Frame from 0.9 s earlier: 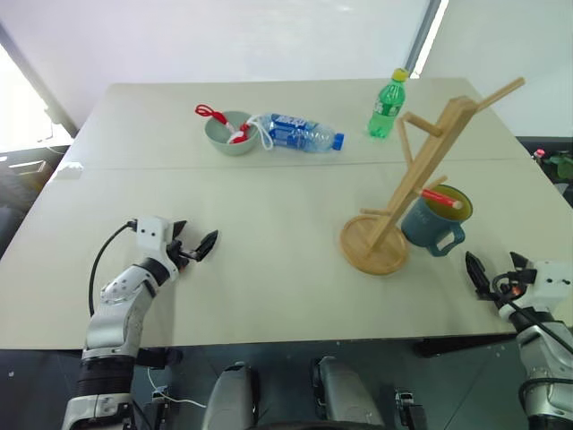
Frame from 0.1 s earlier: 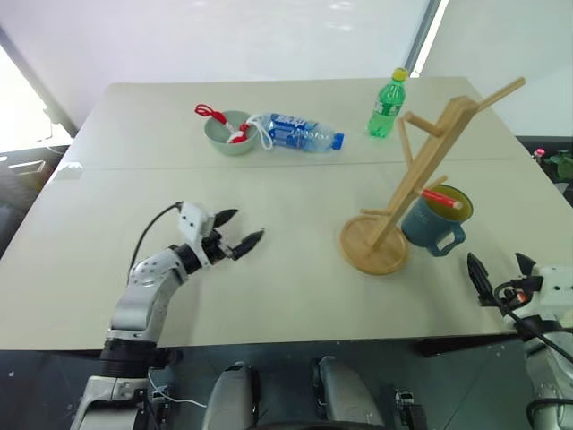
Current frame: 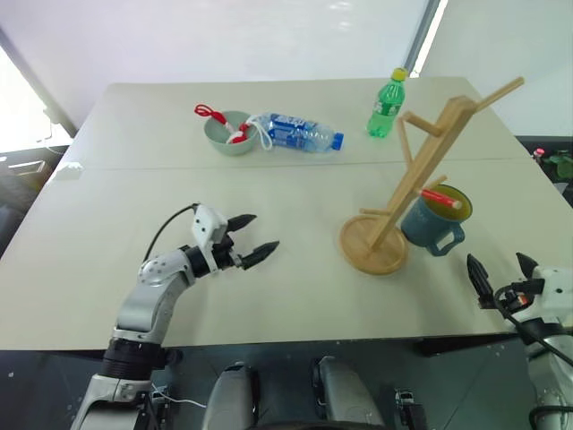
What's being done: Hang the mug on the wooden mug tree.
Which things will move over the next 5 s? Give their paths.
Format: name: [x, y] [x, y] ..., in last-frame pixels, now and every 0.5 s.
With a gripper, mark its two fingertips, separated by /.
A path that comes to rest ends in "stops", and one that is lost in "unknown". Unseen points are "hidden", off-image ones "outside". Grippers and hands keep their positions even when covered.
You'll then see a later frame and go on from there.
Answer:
blue mug with olive interior: [436, 219] [437, 219] [439, 219] [449, 217] [449, 217] [449, 220] [450, 225] [440, 248] [425, 241] [421, 250] [420, 254]
left gripper: [257, 216]/[279, 241] [287, 232]/[305, 267] [318, 249]/[330, 292] [320, 250]/[333, 295] [321, 250]/[335, 295] [322, 249]/[336, 294] [323, 248]/[337, 292] [324, 250]/[337, 295] [322, 243]/[334, 286] [320, 240]/[333, 283] [321, 238]/[331, 281]
right gripper: [469, 254]/[517, 253] [452, 253]/[479, 252] [434, 252]/[442, 252] [466, 248]/[472, 248] [461, 243]/[488, 244] [463, 241]/[486, 240] [468, 239]/[480, 237] [468, 236]/[475, 231] [460, 218]/[466, 211] [456, 225]/[463, 217] [457, 229]/[464, 221]

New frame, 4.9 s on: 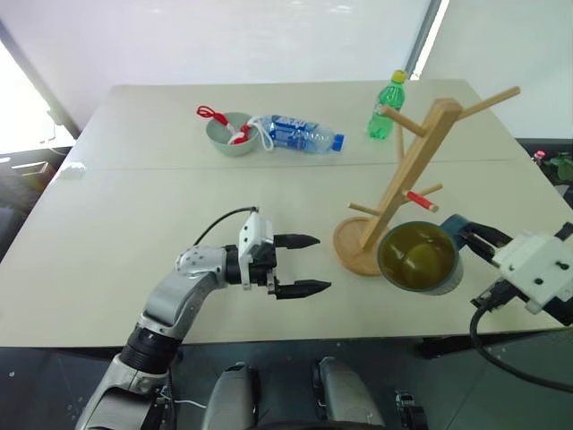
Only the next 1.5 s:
blue mug with olive interior: [422, 256] [411, 243] [404, 235] [397, 231]
left gripper: [321, 241]/[331, 284] [321, 224]/[329, 267] [321, 212]/[330, 256] [321, 201]/[332, 246]
right gripper: [458, 232]/[466, 224] [449, 217]/[457, 208] [439, 210]/[446, 201] [430, 205]/[436, 194]

